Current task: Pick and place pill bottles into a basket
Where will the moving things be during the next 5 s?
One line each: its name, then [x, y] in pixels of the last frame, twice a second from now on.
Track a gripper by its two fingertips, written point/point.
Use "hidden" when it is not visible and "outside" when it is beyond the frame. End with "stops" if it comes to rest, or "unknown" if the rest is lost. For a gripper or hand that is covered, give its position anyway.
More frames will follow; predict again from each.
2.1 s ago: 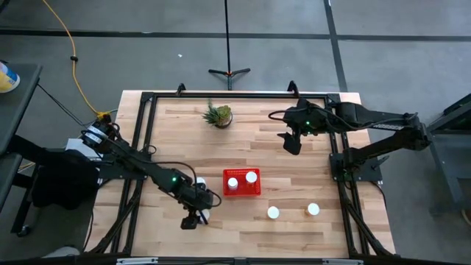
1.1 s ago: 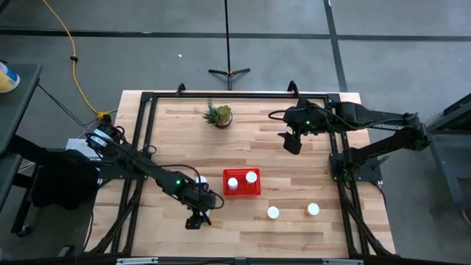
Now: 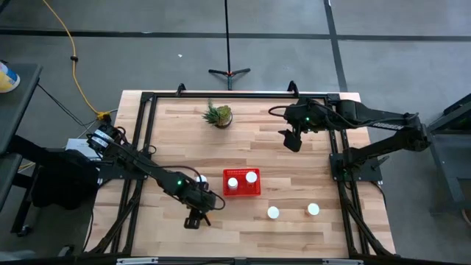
amber pill bottle with white cap: [206, 216] hidden [228, 185] [234, 185] [240, 185] [246, 184] [245, 184] [245, 183] hidden hidden hidden
robot's left gripper: [207, 207]/[204, 219] [214, 192]/[210, 204] [227, 171]/[225, 184] [239, 166]/[236, 178] [247, 173]/[245, 185] [248, 180]/[244, 191] [244, 182]/[241, 193] [244, 179]/[241, 190] [248, 177]/[245, 188] [245, 178]/[242, 189] [242, 177]/[239, 188]

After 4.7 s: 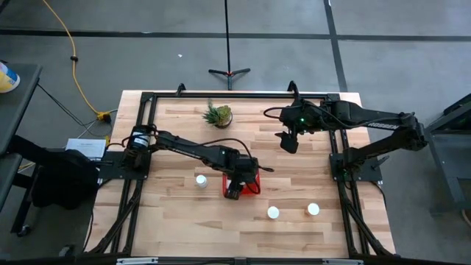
robot's left gripper: [245, 178]/[242, 189] [240, 175]/[238, 186] [240, 171]/[238, 182] [238, 167]/[236, 185] [239, 163]/[236, 180] [237, 163]/[234, 182] [231, 149]/[229, 170] [206, 141]/[207, 161] [181, 147]/[185, 165] [178, 155]/[181, 172] [185, 163]/[185, 180]
robot's right gripper: [275, 134]/[280, 121] [275, 134]/[280, 121] [275, 133]/[280, 120] [276, 133]/[281, 120] [277, 132]/[281, 119] [276, 133]/[281, 120] [277, 135]/[281, 122] [277, 138]/[281, 126] [279, 141]/[283, 128] [279, 144]/[284, 132] [273, 149]/[278, 137]

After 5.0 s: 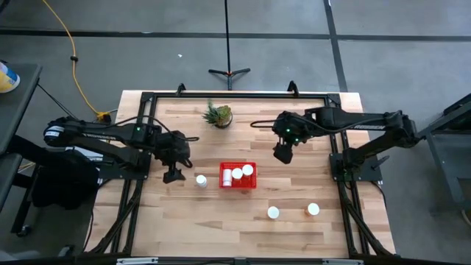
robot's left gripper: [185, 163]/[185, 180] [193, 164]/[193, 180] [198, 168]/[198, 184] [201, 172]/[201, 187] [203, 171]/[204, 187] [203, 174]/[203, 189] [203, 176]/[203, 188] [202, 184]/[202, 196] [204, 184]/[204, 196] [206, 184]/[206, 195] [209, 183]/[208, 193]

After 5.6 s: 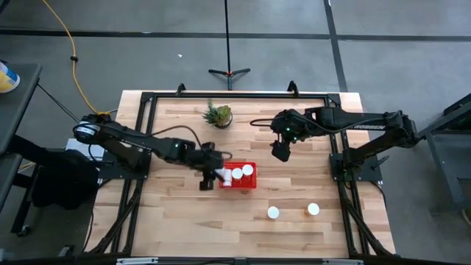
white pill bottle: [219, 173] [233, 169] [243, 174] [245, 177] [246, 177] [247, 177] [247, 175] stops
robot's left gripper: [221, 165]/[220, 177] [235, 162]/[235, 174] [248, 172]/[246, 184] [246, 174]/[245, 185] [248, 172]/[247, 183] [248, 171]/[248, 182] [248, 169]/[248, 180] [249, 168]/[248, 179] [250, 165]/[249, 176] stops
robot's right gripper: [270, 145]/[275, 133] [269, 138]/[275, 127] [265, 134]/[271, 122] stops

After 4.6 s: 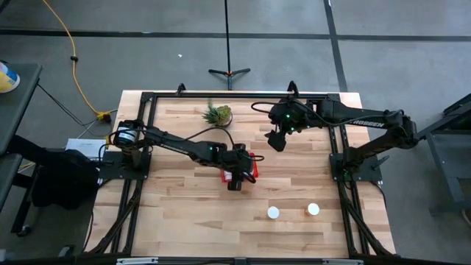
robot's left gripper: [249, 165]/[248, 176] [249, 163]/[248, 178] [250, 162]/[248, 177] [254, 161]/[252, 177] [244, 169]/[242, 184] [235, 149]/[235, 165] [210, 132]/[212, 149] [198, 129]/[199, 147] [191, 130]/[191, 148] [187, 131]/[187, 149] [181, 132]/[179, 150]
robot's right gripper: [265, 135]/[270, 124] [265, 135]/[270, 124] [265, 135]/[270, 124] [265, 134]/[270, 123] [271, 134]/[276, 122] [292, 145]/[295, 133] [304, 165]/[308, 153] [309, 179]/[315, 167] [308, 201]/[314, 188] [311, 213]/[321, 203] [303, 225]/[315, 218]

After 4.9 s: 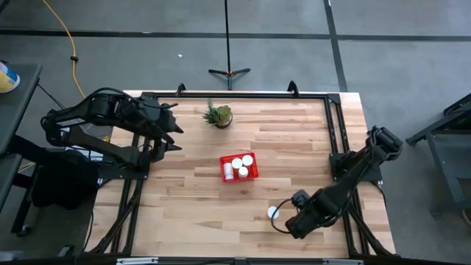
robot's left gripper: [182, 132]/[181, 149] [177, 133]/[175, 151] [173, 132]/[170, 150] [172, 131]/[169, 149] [171, 132]/[169, 150] [171, 132]/[169, 150] [171, 132]/[168, 150] [171, 132]/[168, 150] [172, 132]/[169, 149] [174, 131]/[172, 148] [175, 128]/[174, 146]
robot's right gripper: [302, 226]/[313, 217] [305, 217]/[318, 210] [307, 214]/[319, 207] [307, 212]/[318, 206] [307, 214]/[318, 208] [304, 214]/[316, 208] [301, 217]/[312, 213] [302, 218]/[311, 214] [298, 213]/[306, 209] [286, 195]/[293, 189] [276, 175]/[282, 168]

